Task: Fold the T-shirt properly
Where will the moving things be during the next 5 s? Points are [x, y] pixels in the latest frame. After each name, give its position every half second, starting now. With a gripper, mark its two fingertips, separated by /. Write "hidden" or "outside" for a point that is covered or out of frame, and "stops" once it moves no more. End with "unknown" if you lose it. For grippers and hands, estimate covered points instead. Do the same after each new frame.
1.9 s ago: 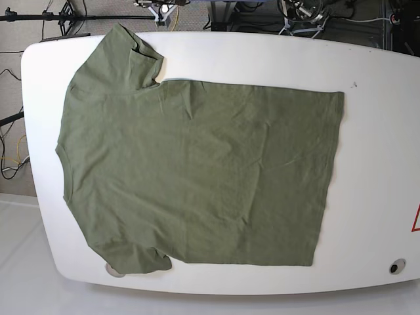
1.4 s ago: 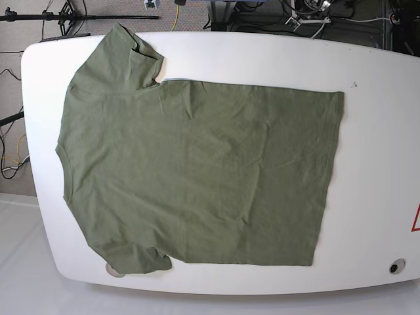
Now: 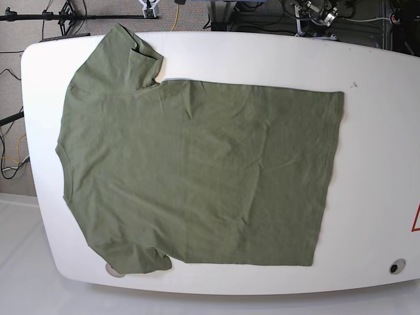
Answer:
robot's left gripper: [310, 43]/[309, 43] [299, 38]/[298, 37] [308, 30]/[308, 29] [315, 30]/[314, 29] [323, 30]/[323, 30] [321, 41]/[320, 40] [313, 41]/[313, 41] [325, 47]/[324, 46] [337, 66]/[334, 63] [334, 59]/[333, 58] [335, 62]/[331, 58]
robot's right gripper: outside [155, 17]/[148, 17] [139, 7]/[131, 7] outside outside/[113, 1] [118, 10]/[107, 13] [103, 42]/[91, 45] [88, 56]/[76, 60] [83, 68]/[71, 72] [77, 66]/[66, 68] [86, 67]/[75, 70]

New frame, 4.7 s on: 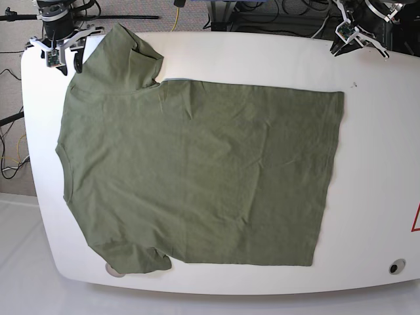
robot's left gripper: [335, 57]/[334, 55] [337, 64]/[332, 59] [342, 67]/[336, 61] [345, 75]/[339, 69] [343, 73]/[337, 67] [343, 76]/[337, 70] [350, 89]/[342, 82] [349, 91]/[342, 85] [346, 87]/[339, 80] [351, 92]/[342, 84] [350, 93]/[342, 86]
robot's right gripper: [81, 72]/[69, 74] [86, 70]/[74, 72] [78, 72]/[68, 72] [87, 71]/[77, 71] [100, 68]/[90, 69] [104, 68]/[94, 69] [108, 65]/[98, 66] [113, 66]/[103, 66] [109, 64]/[102, 65] [113, 64]/[103, 65] [120, 75]/[110, 75]

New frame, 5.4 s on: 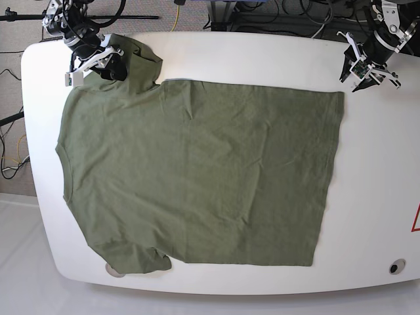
robot's left gripper: [353, 93]/[344, 85] [354, 99]/[345, 91] [393, 107]/[383, 101] [386, 105]/[376, 99] [387, 109]/[377, 103] [388, 110]/[377, 104] [387, 112]/[376, 107] [366, 112]/[356, 106] [371, 116]/[361, 110] [374, 114]/[364, 108] [375, 111]/[365, 106]
robot's right gripper: [124, 78]/[114, 77] [125, 77]/[116, 77] [115, 85]/[105, 85] [111, 92]/[101, 92] [119, 82]/[109, 81] [119, 84]/[110, 83] [112, 87]/[103, 86] [111, 86]/[101, 84] stops

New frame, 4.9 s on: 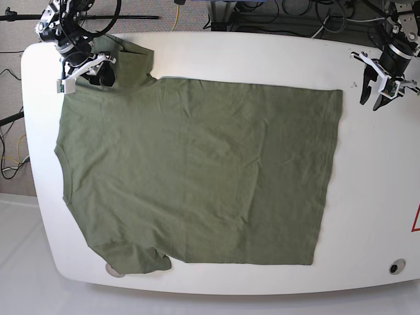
robot's left gripper: [375, 112]/[364, 106] [386, 110]/[376, 107] [395, 103]/[385, 102] [396, 102]/[386, 102] [395, 95]/[385, 95] [393, 96]/[384, 96] [394, 98]/[385, 98] [392, 95]/[382, 95] stops
robot's right gripper: [110, 85]/[101, 84] [94, 79]/[85, 78] [96, 76]/[86, 74] [98, 77]/[89, 75] [100, 75]/[91, 73] [99, 77]/[90, 75] [91, 83]/[83, 80] [95, 81]/[88, 79] [101, 82]/[95, 80] [95, 79]/[88, 77] [97, 82]/[90, 79]

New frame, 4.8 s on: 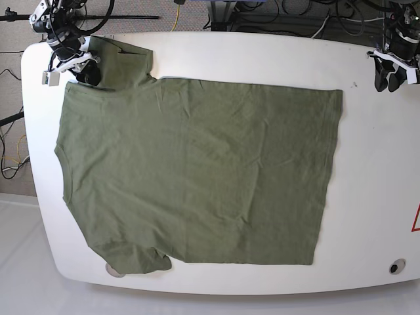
robot's left gripper: [392, 94]/[381, 93] [389, 89]/[375, 88] [391, 91]/[378, 90] [390, 89]/[379, 89] [383, 84]/[366, 84] [389, 88]/[377, 88] [388, 82]/[377, 82] [373, 82]/[355, 82] [374, 80]/[356, 80] [357, 88]/[342, 87] [358, 94]/[342, 94]
robot's right gripper: [97, 81]/[89, 79] [97, 81]/[94, 80] [92, 80]/[86, 77] [96, 83]/[88, 80] [100, 83]/[96, 81] [104, 78]/[100, 76] [104, 77]/[101, 76] stops

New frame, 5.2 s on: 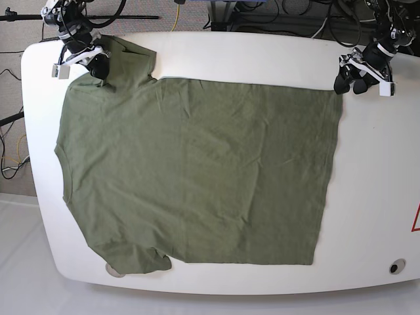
robot's left gripper: [358, 94]/[342, 95] [353, 98]/[337, 98] [348, 99]/[332, 99] [345, 99]/[331, 99] [336, 102]/[322, 101] [328, 101]/[324, 101] [327, 102]/[324, 101] [325, 101]/[324, 101] [326, 100]/[325, 100] [327, 102]/[327, 102] [329, 106]/[328, 105]

